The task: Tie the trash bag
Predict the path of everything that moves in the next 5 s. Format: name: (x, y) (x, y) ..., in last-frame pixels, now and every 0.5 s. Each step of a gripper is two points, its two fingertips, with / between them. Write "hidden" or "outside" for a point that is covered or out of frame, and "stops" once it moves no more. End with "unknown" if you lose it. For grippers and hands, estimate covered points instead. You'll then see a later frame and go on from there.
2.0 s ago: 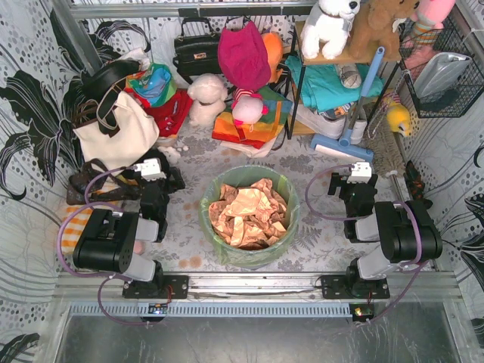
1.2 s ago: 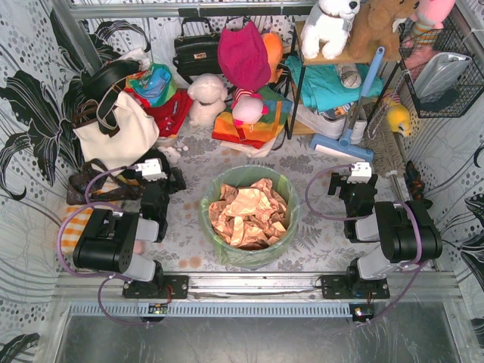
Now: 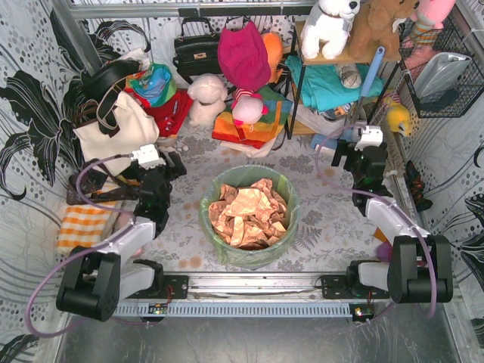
green trash bag with crumpled paper: (250, 216) (250, 216) (250, 216) (250, 216) (250, 216) (250, 216) (250, 216) (251, 209) (252, 188) (251, 179) (251, 179)
blue trash bin: (250, 218) (250, 218) (250, 218) (250, 218) (250, 218) (250, 218) (250, 217) (251, 210) (252, 191) (251, 182) (251, 182)
robot's left gripper: (152, 158)/(177, 152) (155, 154)/(180, 143) (177, 177)/(200, 171) (190, 193)/(207, 191) (198, 209)/(210, 209) (202, 213)/(210, 213) (205, 214)/(210, 214) (208, 203)/(212, 203) (212, 174)/(215, 174) (207, 163)/(219, 163) (178, 156)/(196, 152)
robot's right gripper: (338, 148)/(364, 150) (329, 139)/(352, 144) (307, 158)/(324, 163) (285, 176)/(299, 176) (283, 190)/(294, 190) (285, 196)/(292, 196) (288, 199)/(291, 199) (290, 195)/(291, 195) (291, 175)/(292, 175) (288, 165)/(292, 165) (297, 150)/(314, 152)

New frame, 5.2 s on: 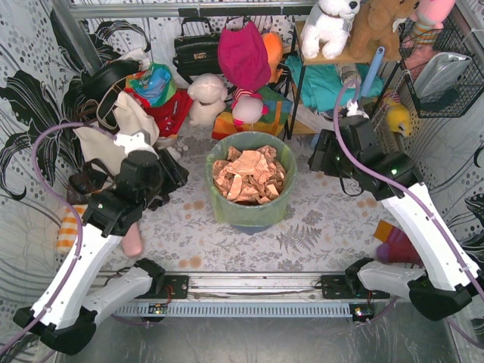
robot's left gripper: (173, 177)/(189, 171) (194, 221)/(206, 213) (211, 234)/(220, 223) (208, 227)/(214, 216) (215, 230)/(220, 218) (219, 227)/(223, 218) (221, 223)/(222, 222) (215, 212)/(215, 212) stops
robot's right gripper: (310, 161)/(327, 164) (305, 201)/(317, 206) (296, 207)/(306, 214) (295, 205)/(303, 212) (295, 206)/(303, 212) (295, 204)/(303, 210) (296, 205)/(303, 211) (284, 217)/(291, 222) (286, 212)/(291, 216) (281, 209)/(285, 212) (282, 210)/(282, 210)

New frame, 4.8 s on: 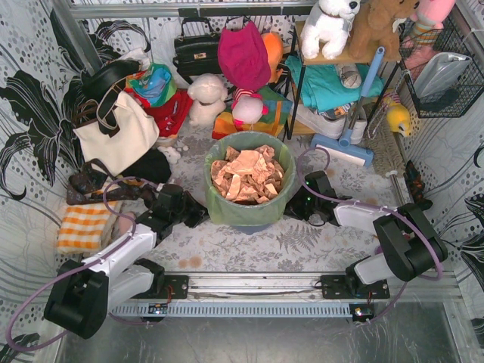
robot's left gripper: (214, 214)/(214, 214) (208, 211)/(208, 211) (200, 185)/(200, 185) (191, 186)/(193, 184) (203, 217)/(212, 209) (213, 216)/(221, 209) (220, 216)/(222, 214) (209, 203)/(209, 203) (203, 176)/(203, 176) (206, 157)/(206, 157) (212, 162)/(212, 162)
robot's right gripper: (281, 209)/(283, 211) (289, 206)/(289, 206) (296, 177)/(296, 177) (303, 173)/(303, 173) (300, 182)/(300, 182) (299, 183)/(299, 183) (299, 186)/(299, 186) (303, 188)/(303, 188) (306, 174)/(306, 174) (299, 153)/(299, 153) (299, 156)/(300, 157)

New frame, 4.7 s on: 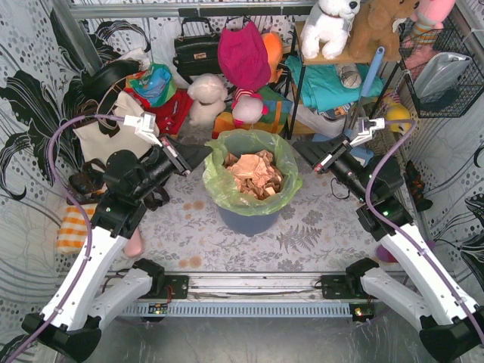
green trash bag with crumpled paper: (252, 172) (251, 175) (250, 177) (250, 177) (253, 177) (258, 172) (256, 177) (260, 178) (260, 173) (254, 183) (255, 169)
blue trash bin: (250, 184) (250, 184) (250, 184) (250, 184) (251, 185) (258, 190) (253, 186) (252, 186) (252, 186) (255, 202) (258, 187)
robot's left gripper: (212, 148)/(212, 148) (209, 174)/(209, 174) (209, 179)/(209, 179) (209, 182)/(209, 182) (208, 194)/(208, 194) (219, 161)/(219, 161) (219, 173)/(219, 173) (222, 189)/(222, 189) (231, 152)/(231, 152) (230, 111)/(230, 111) (220, 113)/(220, 113)
robot's right gripper: (294, 143)/(294, 143) (304, 172)/(309, 176) (293, 190)/(301, 197) (289, 194)/(289, 195) (304, 186)/(304, 186) (295, 144)/(295, 144) (289, 162)/(289, 162) (308, 179)/(308, 179) (306, 158)/(306, 158) (288, 100)/(288, 100) (289, 111)/(289, 111)

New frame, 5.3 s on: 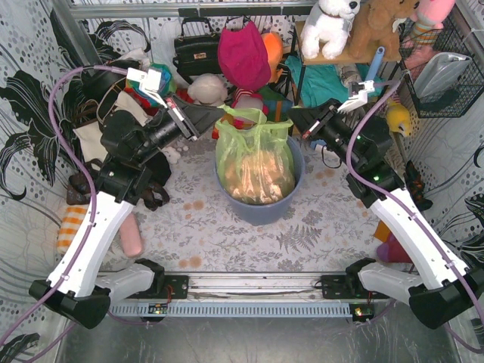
green trash bag with crumpled paper: (255, 159) (251, 150) (249, 148) (249, 148) (248, 148) (247, 148) (250, 142) stops
robot's left gripper: (224, 109)/(224, 109) (226, 103)/(231, 104) (211, 95)/(224, 97) (234, 93)/(238, 94) (233, 70)/(234, 73) (212, 86)/(216, 96) (195, 62)/(202, 71) (205, 85)/(210, 87) (203, 82)/(208, 86) (207, 72)/(212, 75) (206, 85)/(212, 90)
robot's right gripper: (288, 109)/(288, 109) (286, 110)/(287, 110) (272, 111)/(278, 112) (264, 109)/(271, 110) (267, 81)/(271, 81) (276, 96)/(278, 94) (278, 75)/(282, 73) (273, 100)/(278, 99) (280, 96)/(284, 96) (275, 93)/(280, 93) (280, 99)/(284, 98)

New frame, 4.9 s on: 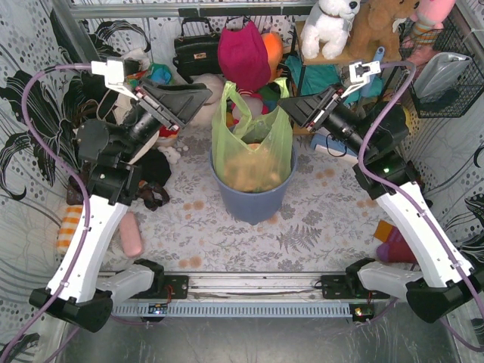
robot's left gripper: (204, 85)/(210, 90) (211, 92)/(220, 96) (216, 97)/(228, 103) (235, 92)/(240, 96) (239, 81)/(240, 86) (235, 97)/(240, 103) (240, 99)/(241, 105) (246, 92)/(245, 99) (248, 96)/(246, 105) (244, 85)/(244, 85) (204, 76)/(204, 76)
robot's right gripper: (280, 99)/(285, 98) (280, 105)/(285, 104) (286, 108)/(294, 105) (267, 94)/(273, 92) (267, 80)/(268, 79) (270, 84)/(272, 83) (272, 88)/(273, 87) (272, 90)/(273, 89) (272, 91)/(273, 90) (271, 76)/(271, 76) (287, 81)/(287, 81)

